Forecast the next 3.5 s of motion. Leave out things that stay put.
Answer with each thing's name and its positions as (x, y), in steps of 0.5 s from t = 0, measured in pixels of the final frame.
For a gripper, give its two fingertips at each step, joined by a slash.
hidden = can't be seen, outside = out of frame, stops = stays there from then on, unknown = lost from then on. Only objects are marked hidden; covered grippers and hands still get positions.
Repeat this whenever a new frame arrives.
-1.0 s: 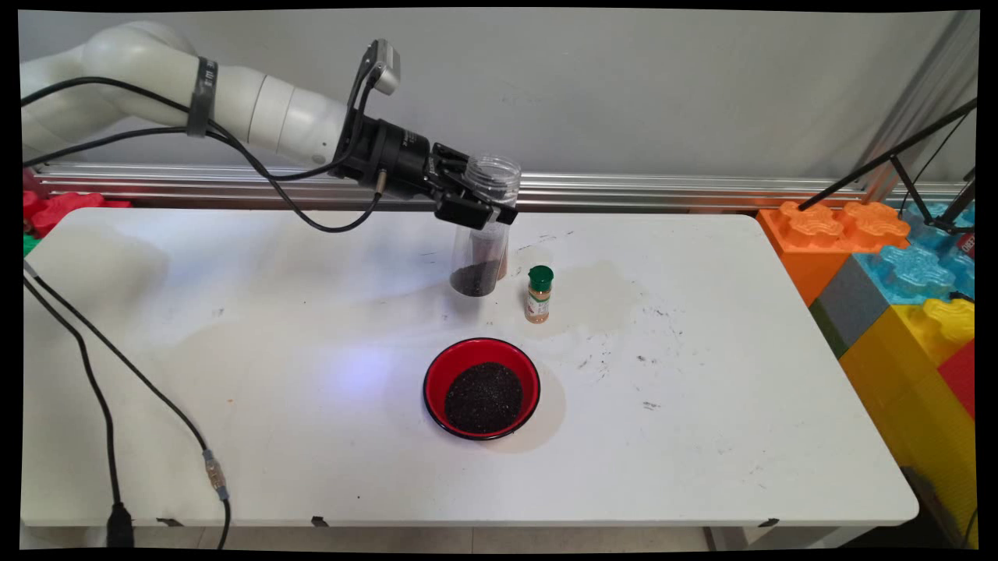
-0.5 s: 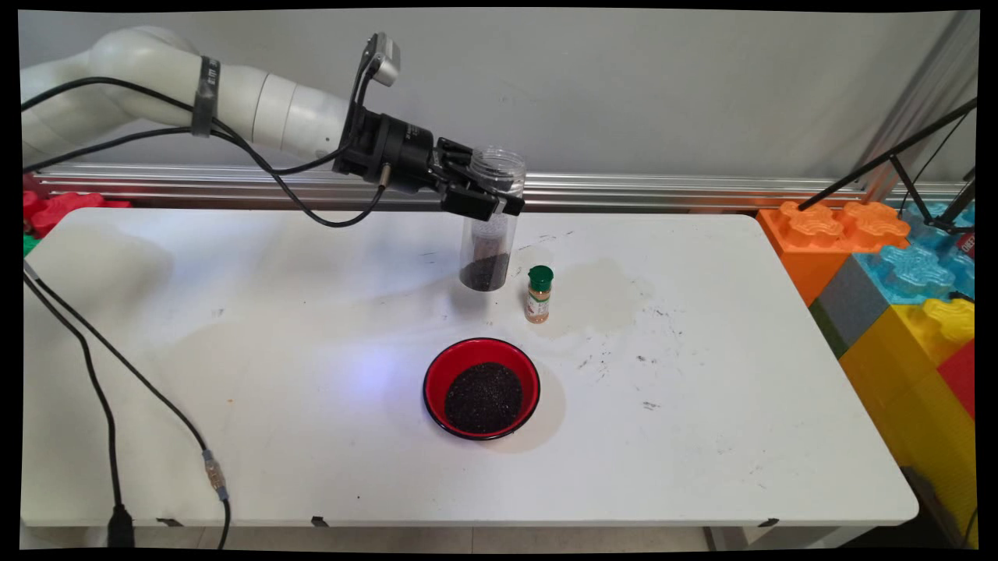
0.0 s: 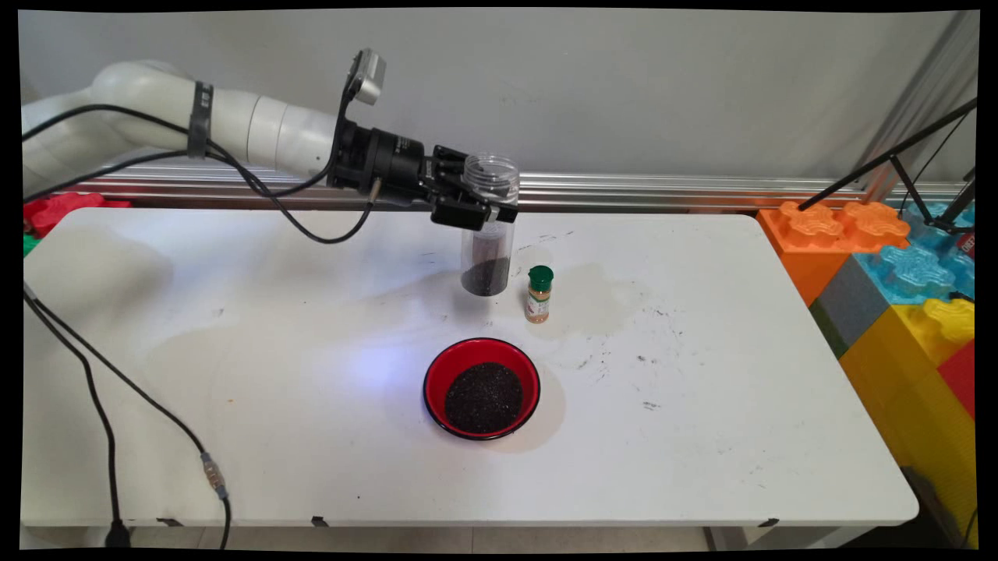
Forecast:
clear plastic jar with dark seeds: (490, 226) (486, 240) (486, 254) (488, 268) (489, 282) (494, 287) stops
black robot gripper: (511, 215)/(510, 181) (507, 231)/(505, 197) (506, 247)/(504, 213) (507, 263)/(506, 229) (508, 278)/(507, 244) (511, 285)/(510, 251) stops

